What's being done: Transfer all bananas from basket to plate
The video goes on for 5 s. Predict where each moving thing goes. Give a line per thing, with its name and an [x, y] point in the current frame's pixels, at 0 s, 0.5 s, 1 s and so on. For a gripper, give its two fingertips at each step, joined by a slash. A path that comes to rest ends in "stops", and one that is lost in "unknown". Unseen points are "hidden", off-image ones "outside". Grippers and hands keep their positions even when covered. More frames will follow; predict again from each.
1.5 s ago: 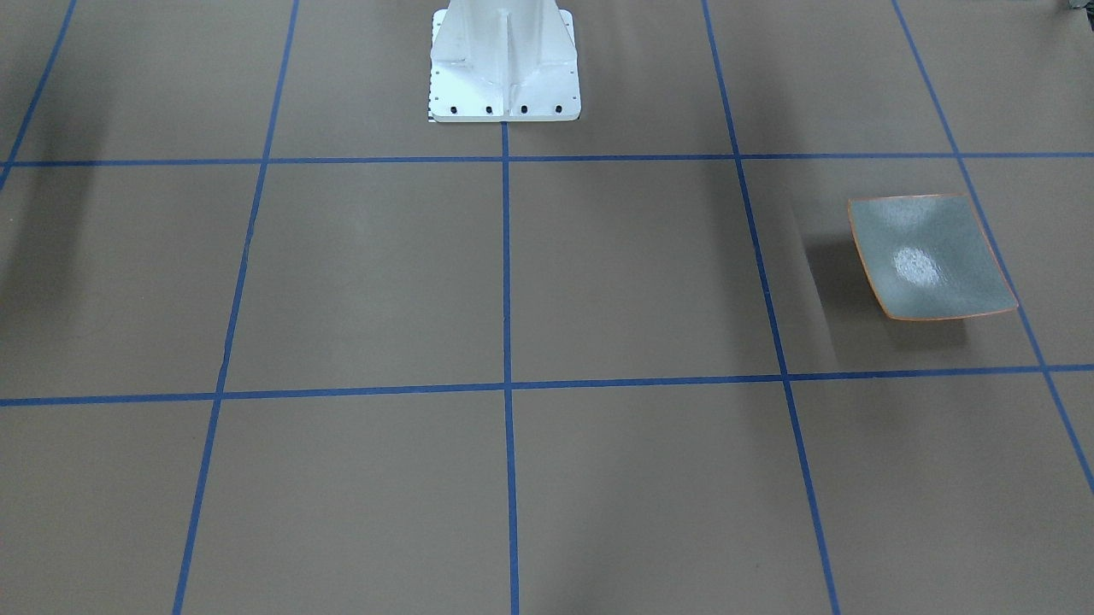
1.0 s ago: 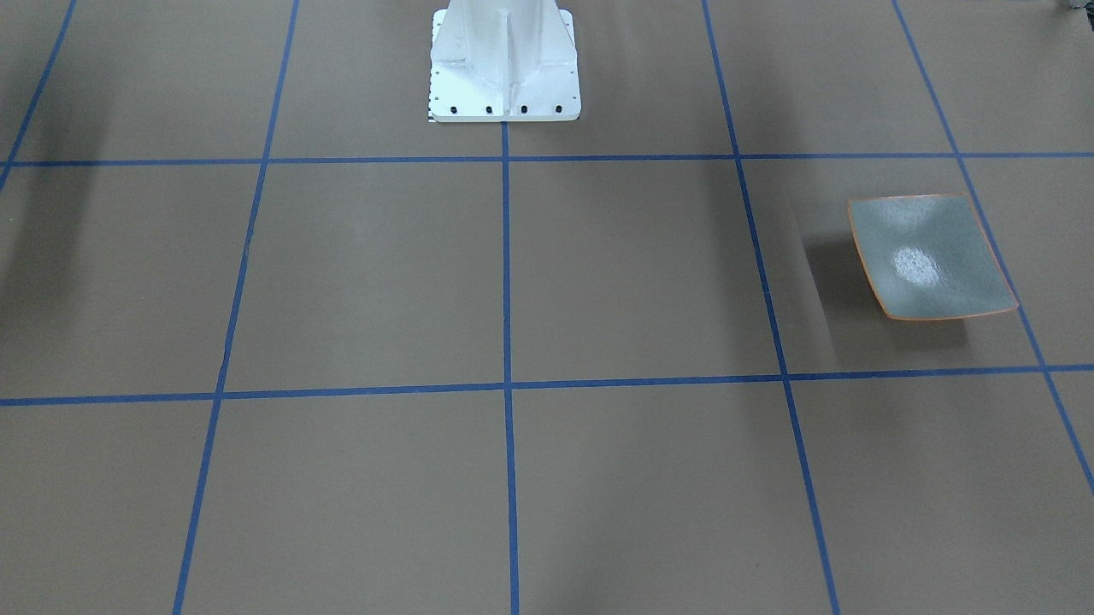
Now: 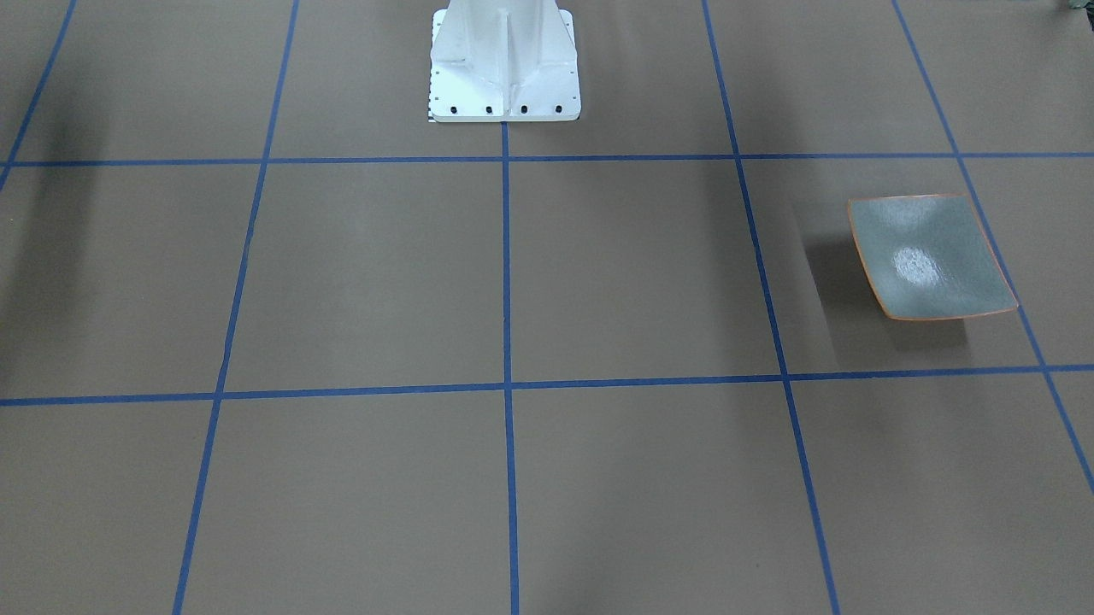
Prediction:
robot's left gripper: outside outside outside outside outside outside outside outside outside outside outside/[1032, 169]

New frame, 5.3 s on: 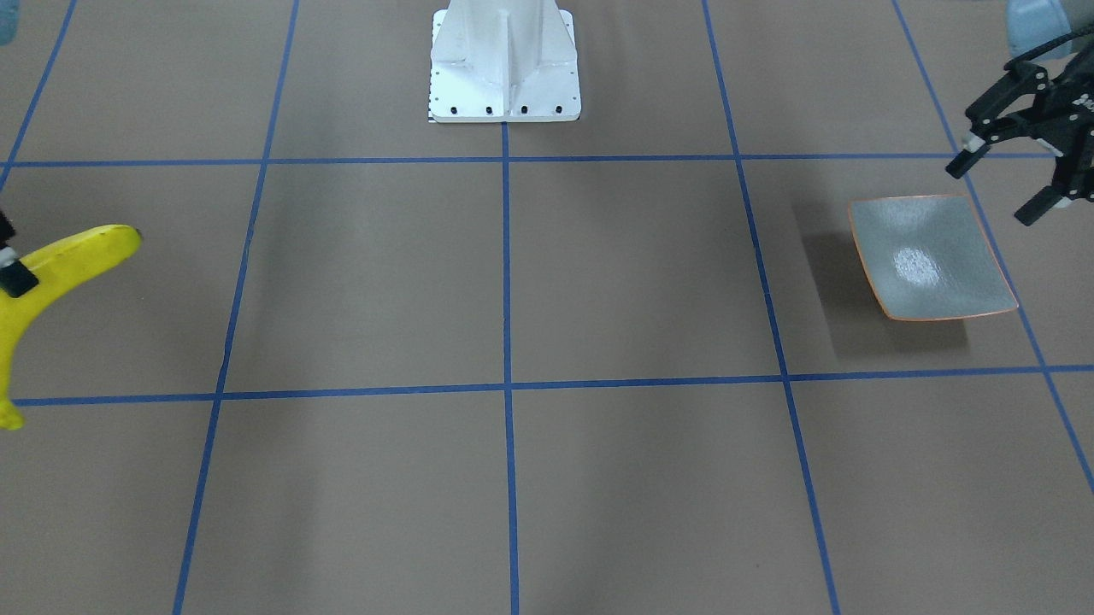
yellow banana: [44, 294] [206, 281] [334, 259] [405, 221] [476, 183] [506, 163] [515, 154] [530, 154] [553, 164] [683, 196] [786, 218]
robot's left gripper: [1007, 219]/[943, 176] [790, 202]/[734, 145] [635, 173]/[581, 114] [580, 146]/[527, 84] [562, 135]/[510, 71] [547, 128]/[504, 74] [528, 114]/[489, 64] [513, 103]/[493, 77] [533, 120]/[513, 97] [655, 163]/[636, 148] [812, 192]/[792, 182]
robot's right gripper: [32, 292]/[8, 290] [233, 277]/[208, 277] [364, 235]/[337, 240] [450, 188]/[422, 199] [507, 145]/[480, 162] [523, 123]/[496, 142] [527, 116]/[501, 136] [531, 110]/[504, 132] [516, 104]/[458, 150] [386, 207]/[322, 234] [218, 277]/[142, 291]

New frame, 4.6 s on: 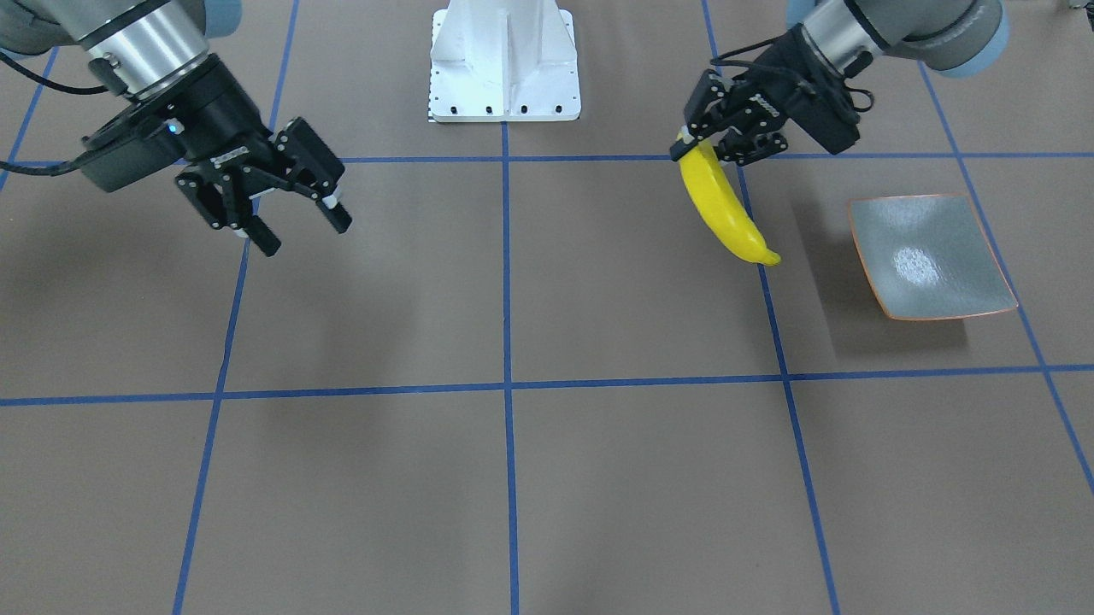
yellow banana: [721, 205] [808, 223] [895, 240] [954, 254] [941, 257] [933, 260] stops
robot's left gripper: [697, 173]/[678, 160] [840, 191]/[820, 182] [901, 209]/[880, 202] [940, 231]/[917, 224] [985, 236]/[940, 222] [1021, 229]/[961, 204] [1024, 223]/[964, 195] stops
robot's right gripper: [345, 234]/[279, 255] [164, 279]/[84, 294] outside outside outside outside outside outside outside outside outside

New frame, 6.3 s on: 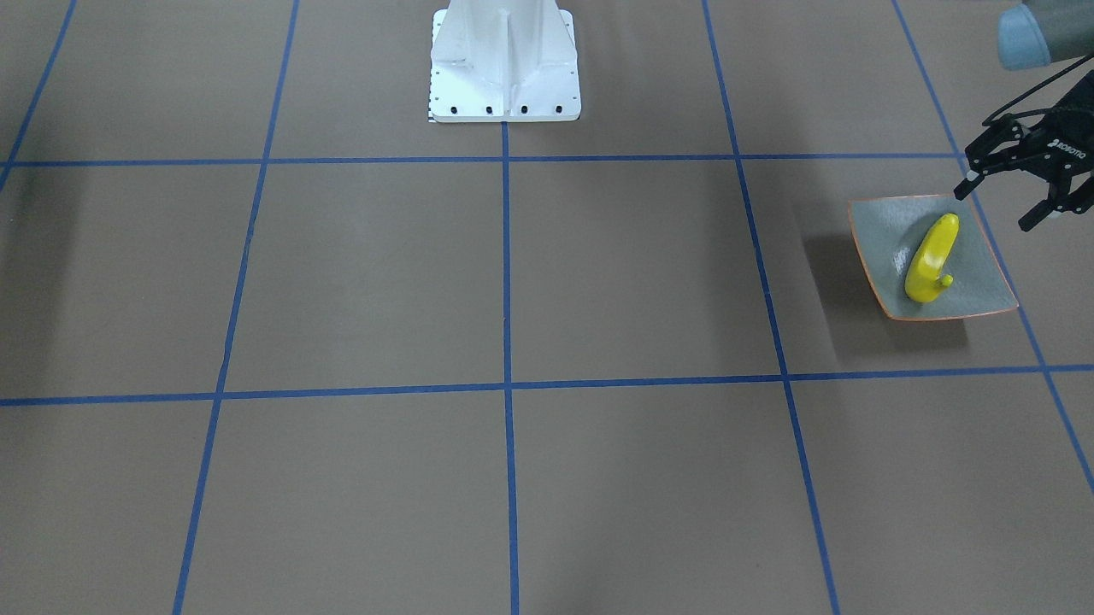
yellow banana: hidden hidden hidden [114, 265] [273, 230] [431, 194] [471, 165] [485, 141] [491, 139] [533, 151] [602, 168]
robot's left gripper: [1019, 226]/[959, 198] [976, 246]/[918, 216] [818, 246]/[765, 207] [636, 208]/[583, 157] [567, 175]/[514, 117] [527, 150]/[476, 87] [520, 145]/[469, 82] [511, 137]/[462, 76] [487, 121]/[465, 93] [494, 127]/[473, 101] [581, 157]/[562, 137]
robot's right gripper: outside outside outside [145, 285]/[119, 289] [336, 255]/[312, 261] [466, 198]/[443, 210] [506, 152]/[483, 168] [512, 136]/[489, 154] [514, 131]/[491, 150] [503, 105]/[452, 153] [417, 182]/[362, 211]

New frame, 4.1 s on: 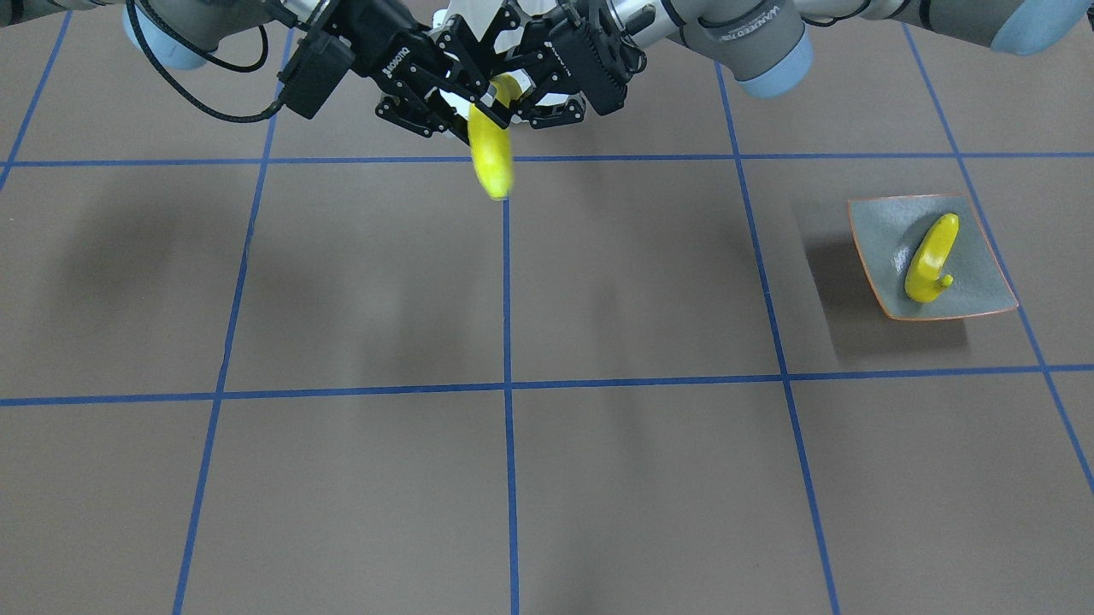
yellow banana: [492, 138] [541, 153] [626, 173] [772, 204] [902, 225] [908, 232] [909, 242] stops
robot's left gripper: [488, 122]/[466, 94] [498, 129]/[477, 103] [607, 168]/[587, 149] [766, 221]/[744, 208] [881, 223]/[857, 211] [934, 223]/[909, 213] [952, 230]/[907, 216] [948, 221]/[888, 198] stops
robot's right gripper: [515, 128]/[490, 148] [496, 109]/[444, 157] [396, 198]/[339, 223] [253, 262]/[187, 274] [76, 269]/outside outside outside outside outside outside outside

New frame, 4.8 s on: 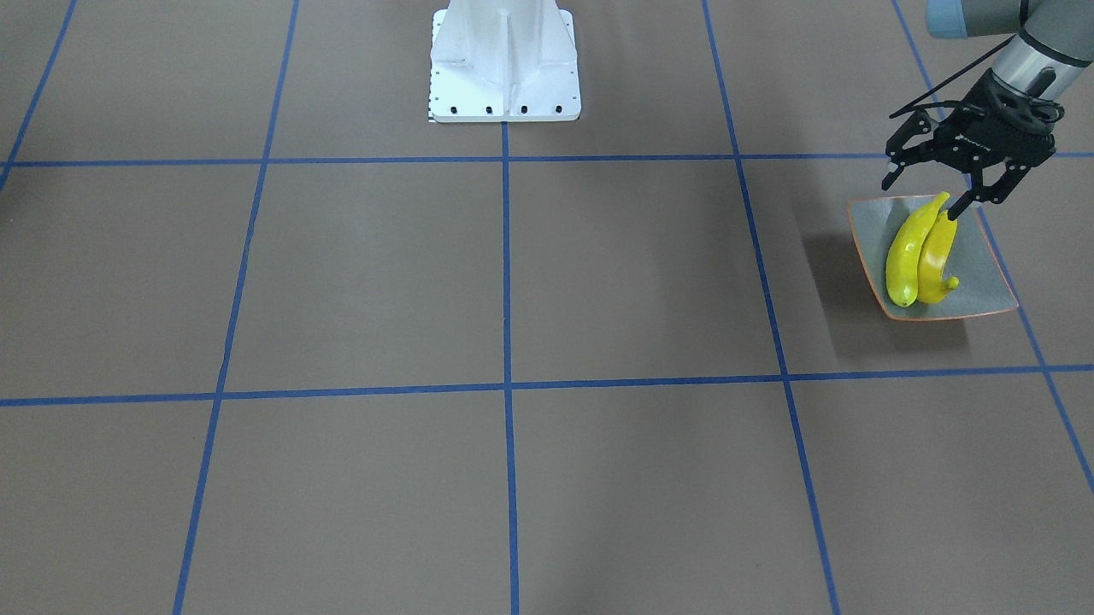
robot's left gripper: [947, 217]/[886, 189] [947, 217]/[886, 189] [946, 217]/[885, 189] [947, 217]/[886, 190] [948, 217]/[887, 190] [947, 217]/[886, 189] [918, 227]/[858, 199] [812, 230]/[756, 197] [688, 215]/[633, 176] [585, 205]/[529, 162] [532, 177]/[476, 128]
robot's right gripper: outside outside outside outside outside outside outside outside outside outside [100, 284]/[75, 285]

